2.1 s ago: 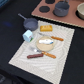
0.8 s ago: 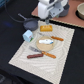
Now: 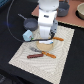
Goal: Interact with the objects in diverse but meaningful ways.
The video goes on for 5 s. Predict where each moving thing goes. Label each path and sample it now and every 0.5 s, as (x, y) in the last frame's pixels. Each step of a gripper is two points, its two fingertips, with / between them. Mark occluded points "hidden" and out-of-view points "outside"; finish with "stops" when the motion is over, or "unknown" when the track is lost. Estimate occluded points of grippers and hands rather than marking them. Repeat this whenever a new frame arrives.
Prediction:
white and blue toy fish: (46, 42) (46, 42) (46, 42) (46, 41) (47, 41) (50, 39) (56, 29) (58, 15) (56, 8) hidden hidden
gripper: (47, 33)/(48, 30) (48, 37)/(49, 34) (49, 41)/(50, 38) (50, 41)/(50, 38) (50, 42)/(50, 39) (55, 40)/(55, 37) (63, 28)/(62, 24) (65, 13)/(64, 10) (62, 5)/(61, 2) outside outside

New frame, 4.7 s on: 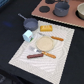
white and blue toy fish: hidden hidden hidden hidden (64, 0) (64, 1) (64, 7) (63, 11) stops
gripper: outside outside outside outside outside outside (69, 2)/outside (70, 1)/outside outside outside (75, 2)/outside

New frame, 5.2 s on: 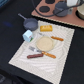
gripper: (73, 8)/(74, 5) (65, 22)/(65, 19) (58, 28)/(58, 25) (59, 24)/(59, 21) (57, 23)/(56, 20) (53, 25)/(53, 22) (51, 26)/(51, 23) (50, 27)/(50, 24) (49, 28)/(49, 25) (47, 29)/(47, 26) (46, 30)/(46, 27)

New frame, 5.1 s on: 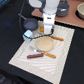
yellow toy bread loaf: (46, 29) (47, 29) (46, 31) (45, 33) (40, 38) (31, 45) (22, 53) (16, 58) (15, 59) (16, 57) (17, 57)
gripper: (46, 30)/(46, 27) (47, 29)/(47, 27) (51, 27)/(51, 24) (47, 30)/(47, 27) (38, 39)/(39, 35) (28, 47)/(30, 43) (18, 54)/(21, 50) (12, 59)/(16, 56) (12, 60)/(15, 56) (13, 58)/(16, 55) (14, 57)/(17, 54)

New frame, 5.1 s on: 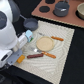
brown toy sausage: (35, 56) (35, 56) (35, 56) (35, 56) (35, 56) (35, 56) (35, 56) hidden hidden (35, 56) (35, 58)
gripper: (14, 57)/(17, 54) (15, 56)/(19, 53) (22, 51)/(26, 47) (31, 48)/(33, 44) (34, 48)/(34, 44) (36, 51)/(36, 47) (39, 53)/(38, 49) (38, 55)/(38, 51) (36, 57)/(36, 53) (33, 59)/(34, 55) (33, 61)/(33, 57)

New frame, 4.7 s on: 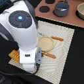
brown toy sausage: (35, 56) (35, 60) (38, 59) (42, 54) (50, 36) (57, 21) (60, 12) (59, 5) hidden hidden hidden
gripper: (33, 59)/(33, 55) (33, 62)/(33, 58) (33, 63)/(33, 59) (39, 57)/(39, 52) (49, 38)/(48, 33) (57, 21)/(55, 18) (61, 13)/(58, 10) (60, 6)/(57, 3) (58, 0)/outside outside outside

